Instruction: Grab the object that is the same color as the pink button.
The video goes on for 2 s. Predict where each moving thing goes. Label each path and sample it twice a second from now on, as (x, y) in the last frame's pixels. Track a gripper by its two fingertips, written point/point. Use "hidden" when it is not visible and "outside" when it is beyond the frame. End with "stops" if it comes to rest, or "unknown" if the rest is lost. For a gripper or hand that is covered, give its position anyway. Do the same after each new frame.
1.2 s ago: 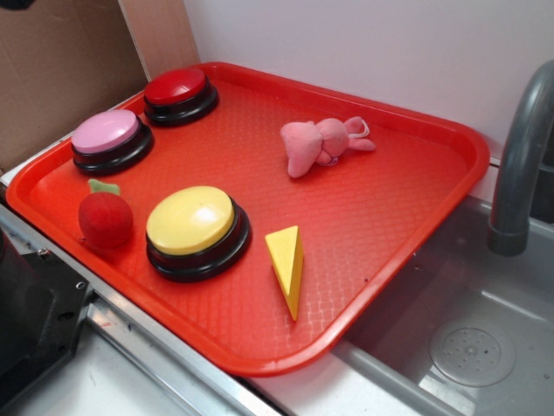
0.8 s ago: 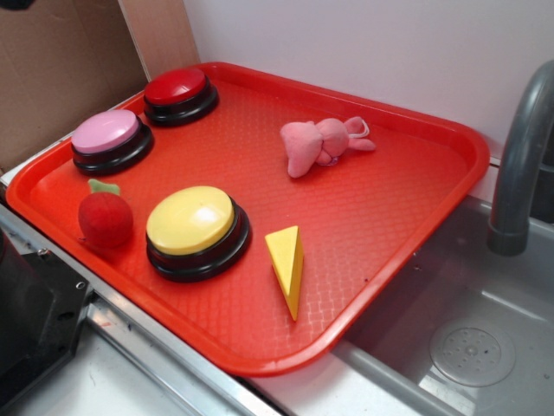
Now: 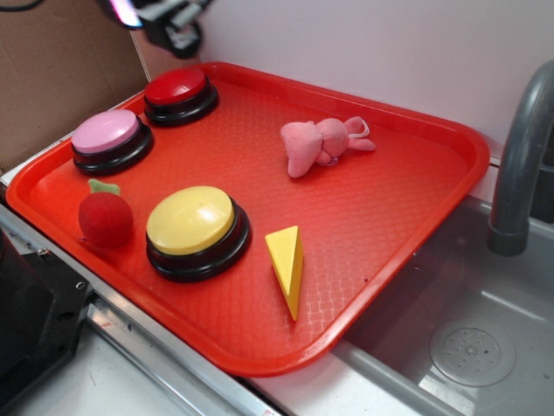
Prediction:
pink plush bunny: (322, 144) (322, 144) (325, 142) (327, 140) (283, 113)
robot's right gripper: (151, 26)/(192, 45) (282, 96)/(325, 127) (320, 130)/(359, 163) (319, 146)/(347, 165) (277, 125)/(305, 137)

